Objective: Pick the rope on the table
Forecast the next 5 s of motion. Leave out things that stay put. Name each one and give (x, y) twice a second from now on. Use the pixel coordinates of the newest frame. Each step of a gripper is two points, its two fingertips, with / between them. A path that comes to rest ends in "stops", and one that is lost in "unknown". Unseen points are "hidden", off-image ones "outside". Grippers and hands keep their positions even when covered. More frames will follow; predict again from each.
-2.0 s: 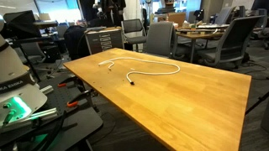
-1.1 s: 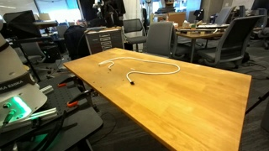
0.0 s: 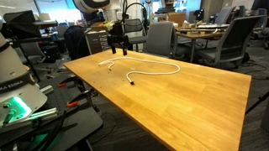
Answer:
gripper: (125, 55)/(115, 54) (131, 59)/(121, 60) (137, 67)/(127, 67) (143, 70)/(134, 68) (154, 54)/(140, 55) (159, 45)/(142, 46) (142, 49)/(127, 48) (125, 54)/(113, 53) (124, 63)/(112, 62) (128, 74)/(116, 72) (132, 77)/(123, 77)

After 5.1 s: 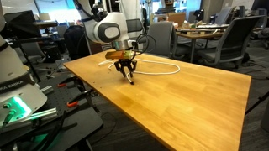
white rope: (141, 68) (141, 67) (136, 64) (128, 62) (123, 62) (117, 61) (114, 62) (115, 63) stops
gripper: (131, 77)/(125, 76) (129, 74)/(127, 74) (121, 54)/(121, 54) (103, 54)/(103, 54) (92, 50)/(92, 49) (81, 41)/(80, 41) (84, 44)/(81, 43) (112, 53)/(102, 52) (127, 64)/(114, 66) (123, 66)/(112, 67) (116, 67)/(104, 67)

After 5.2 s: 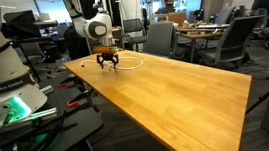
white rope: (115, 63) (115, 63) (116, 63) (121, 65) (124, 65) (121, 63) stops
gripper: (114, 68)/(103, 68) (113, 70)/(108, 70) (116, 69)/(115, 69) (144, 73)/(143, 73) (156, 64)/(155, 64) (136, 50)/(135, 50) (132, 55)/(131, 55) (131, 51)/(131, 51) (134, 58)/(132, 57) (140, 58)/(133, 56) (138, 51)/(129, 48)

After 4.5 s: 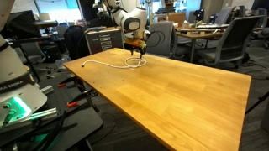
white rope: (121, 63) (121, 63) (121, 63) (121, 63) (121, 63) (122, 63) (124, 62) (129, 61) (129, 65) stops
gripper: (141, 58)/(133, 56) (138, 51)/(129, 48) (136, 53)/(126, 52) (132, 55)/(122, 55) (130, 60)/(123, 60) (130, 60)/(129, 60) (136, 56)/(135, 56) (154, 46)/(153, 46) (149, 62)/(145, 62) (153, 56)/(144, 57) (154, 48)/(143, 52)

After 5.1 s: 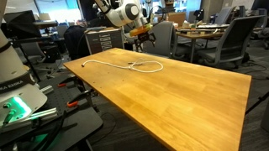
white rope: (129, 65) (129, 65) (129, 65) (129, 65) (129, 65) (129, 65) (129, 65) (129, 65) (132, 58) (138, 46) (144, 33)
gripper: (154, 47)/(143, 51) (152, 45)/(141, 50) (153, 52)/(142, 57) (149, 60)/(139, 64) (149, 58)/(139, 62) (146, 56)/(137, 60) (143, 62)/(140, 63) (143, 61)/(143, 61) (144, 55)/(144, 55) (148, 26)/(147, 26) outside

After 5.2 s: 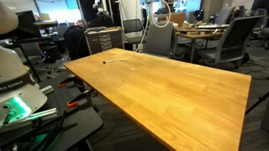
white rope: (146, 29) (151, 28) (156, 27) (163, 40) (170, 55) (176, 64) (180, 76) stops
gripper: outside outside outside outside (180, 20)/(179, 20) (196, 32)/(195, 33) (185, 41)/(179, 45) (151, 58)/(139, 65) (143, 66)/(132, 69) (154, 58)/(143, 63) (152, 64)/(143, 67)

